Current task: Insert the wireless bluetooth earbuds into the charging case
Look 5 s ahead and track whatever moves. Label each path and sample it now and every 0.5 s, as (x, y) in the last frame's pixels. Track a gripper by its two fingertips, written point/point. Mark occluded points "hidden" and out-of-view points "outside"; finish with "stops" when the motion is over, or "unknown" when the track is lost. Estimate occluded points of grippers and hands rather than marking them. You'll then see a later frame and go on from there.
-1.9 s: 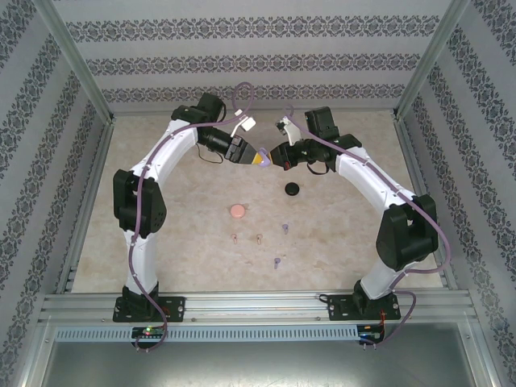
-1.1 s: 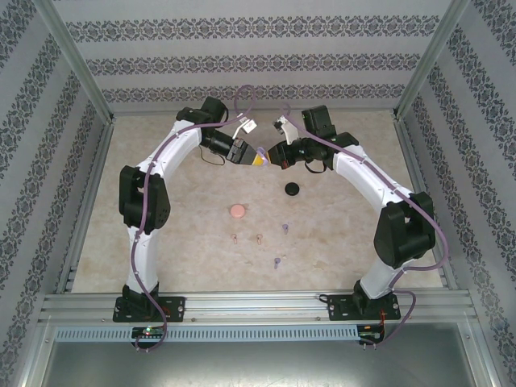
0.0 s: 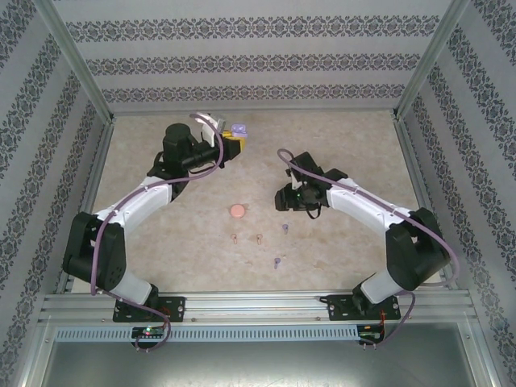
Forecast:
purple charging case: (239, 131) (242, 150) (240, 150) (239, 148) (239, 148) (239, 148) (240, 148) (247, 149) (257, 154) (260, 156) (261, 157)
robot's left gripper: (241, 137)/(244, 140) (245, 154)/(248, 158) (242, 154)/(245, 157) (241, 152)/(244, 156) (241, 152)/(244, 156) (241, 152)/(244, 156) (242, 153)/(245, 157) (250, 154)/(252, 158) (261, 158)/(263, 163) (265, 162)/(266, 167) (266, 161)/(267, 166)
robot's right gripper: (281, 205)/(297, 204) (279, 221)/(292, 221) (281, 227)/(291, 227) (284, 227)/(291, 227) (283, 227)/(291, 227) (284, 227)/(289, 227) (286, 218)/(289, 219) (294, 153)/(297, 153) (280, 138)/(283, 136) (265, 152)/(267, 150) (261, 151)/(263, 150)

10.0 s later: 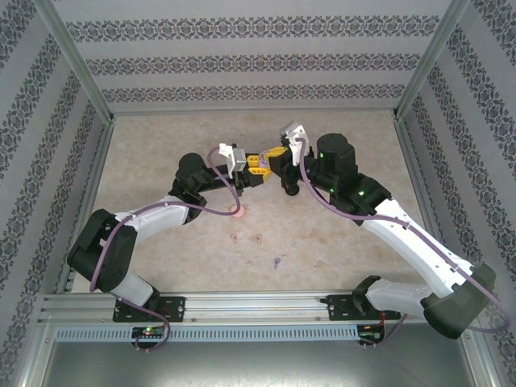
purple charging case: (267, 159) (268, 159) (267, 157) (263, 153) (248, 150) (239, 150) (232, 151) stops
purple earbud: hidden hidden hidden (261, 156) (246, 153) (237, 153) (230, 155) stops
robot's left gripper: (271, 164)/(272, 169) (272, 165)/(273, 170) (271, 162)/(272, 167) (264, 158)/(266, 162) (250, 152)/(252, 157) (237, 152)/(240, 156) (233, 154)/(236, 158) stops
robot's right gripper: (267, 156)/(268, 155) (264, 161)/(265, 160) (267, 153)/(285, 142) (298, 165)/(317, 166) (283, 235)/(301, 240) (271, 251)/(285, 255) (271, 253)/(283, 256) (274, 257)/(284, 260) stops

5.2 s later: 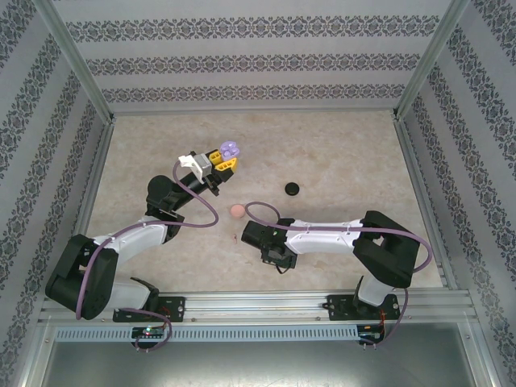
purple charging case: (230, 150) (231, 150) (234, 143) (245, 143) (254, 143) (255, 144) (255, 144) (255, 145) (256, 145) (256, 145) (262, 148)
purple earbud: (227, 154) (228, 154) (231, 146) (243, 146) (252, 146) (252, 146) (253, 147) (253, 147) hidden (253, 147) (259, 150)
robot's left gripper: (232, 153)/(235, 157) (233, 153)/(236, 158) (237, 146)/(240, 150) (249, 148)/(252, 152) (258, 148)/(260, 152) (259, 146)/(261, 151) (260, 147)/(262, 152) (260, 147)/(262, 152) (260, 147)/(262, 152) (260, 147)/(262, 151) (264, 152)/(266, 156)
robot's right gripper: (275, 259)/(281, 260) (274, 257)/(279, 258) (285, 214)/(289, 216) (291, 134)/(295, 136) (271, 132)/(275, 133) (262, 135)/(266, 136) (259, 134)/(264, 134) (260, 136)/(264, 137) (258, 139)/(263, 139) (254, 136)/(274, 138) (273, 110)/(277, 111)

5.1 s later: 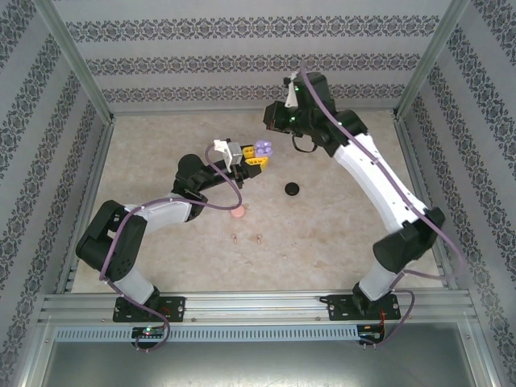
purple charging case: (263, 149) hidden hidden hidden hidden hidden (258, 179) hidden hidden hidden hidden
robot's left gripper: (266, 153)/(268, 157) (271, 154)/(273, 158) (274, 153)/(277, 155) (273, 182)/(276, 181) (266, 183)/(285, 177) (248, 186)/(271, 181) (209, 154)/(234, 149) (162, 153)/(188, 141) (154, 159)/(179, 144) stops
robot's right gripper: (266, 117)/(267, 117) (273, 143)/(273, 143) (311, 163)/(322, 169) (306, 177)/(320, 184) (303, 176)/(318, 183) (298, 179)/(315, 186) (275, 187)/(294, 191) (236, 200)/(257, 193) (234, 210)/(253, 199) (232, 214)/(249, 204) (232, 216)/(248, 208)

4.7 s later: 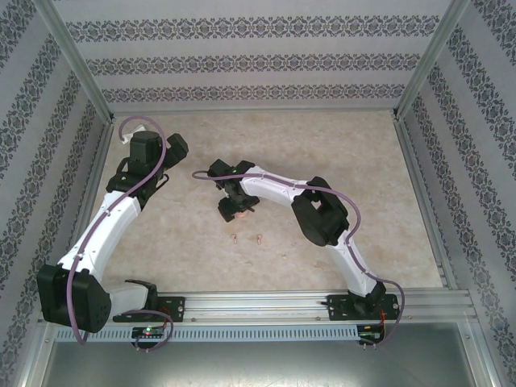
pink charging case: (239, 210) (241, 210) (241, 210) (260, 198) hidden (277, 150) (273, 149) stops
robot's left gripper: (153, 159)/(178, 142) (153, 160)/(178, 143) (164, 163)/(186, 149) (193, 162)/(211, 155) (244, 161)/(256, 161) (263, 157)/(270, 158) (269, 156)/(275, 157) (270, 154)/(275, 155) stops
robot's right gripper: (231, 216)/(248, 206) (232, 216)/(249, 209) (236, 213)/(248, 209) (265, 172)/(278, 174) (277, 148)/(285, 158) (275, 144)/(281, 155) (270, 143)/(276, 155) (269, 143)/(274, 155) (269, 143)/(274, 155) (269, 144)/(274, 155) (279, 128)/(288, 147)

